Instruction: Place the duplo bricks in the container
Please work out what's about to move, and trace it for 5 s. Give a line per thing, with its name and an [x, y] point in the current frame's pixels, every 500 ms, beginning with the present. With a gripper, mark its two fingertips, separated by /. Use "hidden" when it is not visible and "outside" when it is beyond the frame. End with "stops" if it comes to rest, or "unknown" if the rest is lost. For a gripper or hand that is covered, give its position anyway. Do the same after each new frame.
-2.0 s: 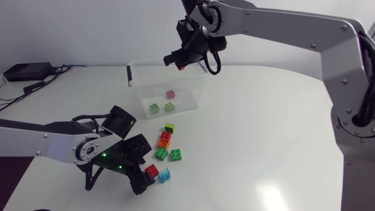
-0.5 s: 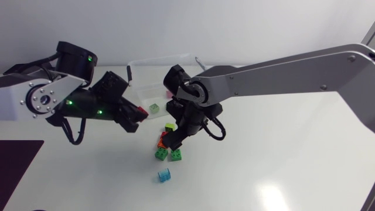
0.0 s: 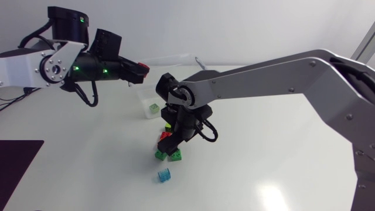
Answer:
red duplo brick: [142, 69] [146, 72] [148, 82] [150, 92] [152, 98] stops
green duplo brick: [176, 155] [176, 155] [178, 149] [180, 144] [183, 121] [183, 82] [180, 65] [180, 65] [182, 95] [182, 105] [181, 105]
translucent blue duplo brick: [164, 175] [164, 175] [164, 175] [164, 175] [164, 175] [164, 175] [164, 175] [164, 175] [165, 175] [164, 161] [155, 116]
robot's left gripper: [142, 72]/[149, 75] [144, 74]/[150, 76] [145, 73]/[151, 75] [136, 66]/[154, 71] [125, 85]/[145, 96] [144, 127]/[158, 146] [156, 150]/[165, 173] [159, 160]/[165, 183] [162, 176]/[166, 191] [164, 172]/[166, 178] [155, 124]/[158, 129]
robot's right gripper: [170, 155]/[187, 142] [168, 159]/[185, 145] [169, 158]/[183, 148] [174, 157]/[181, 152] [180, 125]/[187, 121] [179, 77]/[187, 74] [178, 69]/[186, 68] [177, 67]/[185, 66] [178, 70]/[191, 67] [177, 82]/[198, 77] [171, 90]/[193, 83]

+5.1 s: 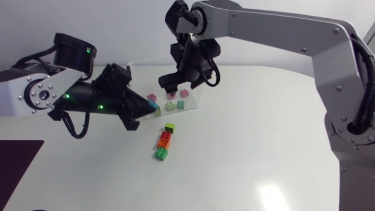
translucent blue duplo brick: [152, 106] [144, 64] hidden hidden hidden hidden hidden [162, 96] stops
green duplo brick: [161, 154] [161, 154] [161, 154] [161, 154] [161, 154] [163, 152] [163, 124] [160, 88] [161, 74] [166, 70] [174, 80]
robot's left gripper: [152, 111]/[155, 115] [146, 71]/[150, 73] [140, 66]/[155, 70] [113, 38]/[135, 43] [88, 41]/[112, 46] [82, 66]/[105, 74] [109, 106]/[126, 121] [141, 136]/[154, 152] [148, 143]/[161, 159] stops
robot's right gripper: [171, 96]/[193, 88] [161, 130]/[181, 116] [154, 159]/[172, 141] [156, 167]/[173, 150] [155, 164]/[169, 150] [160, 161]/[166, 155] [166, 125]/[173, 120] [157, 82]/[165, 79] [152, 74]/[160, 71] [162, 73]/[170, 71] [168, 71]/[184, 67]

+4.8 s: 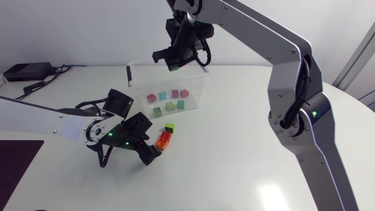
green duplo brick: [174, 66] [175, 100] [175, 100] [175, 100] hidden hidden hidden hidden hidden hidden hidden
orange duplo brick: [162, 144] [162, 144] [163, 142] [154, 121] [135, 75] [141, 68] [151, 106] [154, 113] stops
red duplo brick: [165, 137] [165, 137] [166, 137] [168, 135] [168, 135] [168, 135] [168, 135] [168, 135] [167, 135] [167, 136] [167, 115]
robot's left gripper: [148, 142]/[161, 159] [151, 141]/[164, 158] [156, 144]/[165, 154] [150, 127]/[156, 132] [133, 82]/[140, 85] [138, 74]/[145, 76] [131, 67]/[149, 73] [100, 44]/[124, 51] [91, 46]/[115, 53] [89, 46]/[114, 53] [88, 52]/[112, 59]
robot's right gripper: [170, 70]/[178, 68] [169, 74]/[191, 68] [175, 98]/[199, 88] [173, 124]/[194, 113] [162, 136]/[181, 124] [160, 144]/[179, 132] [159, 143]/[177, 132] [159, 143]/[176, 132] [161, 140]/[173, 133] [165, 140]/[171, 136] [164, 123]/[171, 119]

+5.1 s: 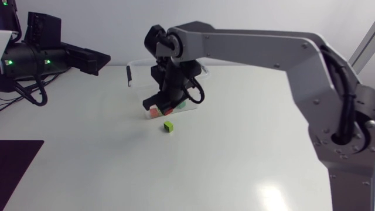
red duplo brick: [168, 110] [173, 81] [171, 62] [172, 89] [173, 104] stops
lime duplo brick: [168, 127] [168, 127] [168, 127] [168, 127] [168, 126] [166, 118] [162, 105] [156, 89] [148, 71] [146, 100] [151, 103]
robot's left gripper: [89, 56]/[113, 64] [113, 88]/[134, 101] [145, 116]/[161, 132] [155, 122]/[169, 138] [161, 121]/[174, 136] [163, 123]/[174, 136] [166, 130]/[170, 134] [152, 87]/[157, 91] [144, 66]/[150, 69] [128, 65]/[146, 72] [88, 45]/[116, 56]
robot's right gripper: [164, 113]/[172, 109] [169, 84]/[177, 81] [168, 59]/[176, 57] [163, 67]/[183, 62] [179, 60]/[204, 56] [202, 80]/[226, 76] [221, 91]/[245, 88] [229, 101]/[252, 98] [235, 107]/[258, 103] [249, 102]/[275, 97] [277, 102]/[308, 95]

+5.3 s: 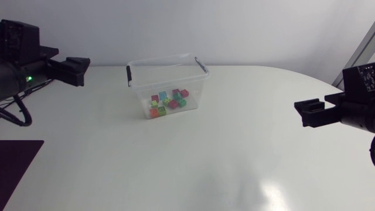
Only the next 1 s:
robot's left gripper: [62, 56]/[95, 67] [29, 80]/[68, 89] [23, 101]/[64, 108]
robot's right gripper: [292, 106]/[325, 100] [302, 115]/[337, 108] [305, 123]/[342, 118]

